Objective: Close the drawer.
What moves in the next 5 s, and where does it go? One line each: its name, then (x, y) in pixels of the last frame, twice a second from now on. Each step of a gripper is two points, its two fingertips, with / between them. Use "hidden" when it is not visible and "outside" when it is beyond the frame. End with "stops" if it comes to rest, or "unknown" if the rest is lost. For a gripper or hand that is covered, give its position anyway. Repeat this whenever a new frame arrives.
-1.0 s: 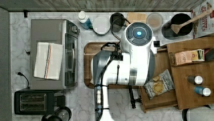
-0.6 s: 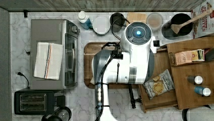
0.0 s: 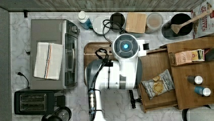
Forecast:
wooden drawer with black handle: (155, 80) (155, 80) (155, 80) (155, 80) (156, 80) (158, 79) (167, 78) (181, 75) (188, 74) stops
bag of potato chips: (158, 85) (158, 85) (158, 85) (158, 85) (159, 84) (161, 84) (170, 82) hidden hidden hidden hidden
gripper: (123, 54)/(120, 52) (108, 63)/(105, 62) (105, 76)/(103, 76) (115, 81)/(112, 81) (122, 82)/(119, 82) (129, 82)/(126, 83) (137, 81)/(135, 82) (153, 77)/(151, 78) (161, 76)/(158, 77) stops

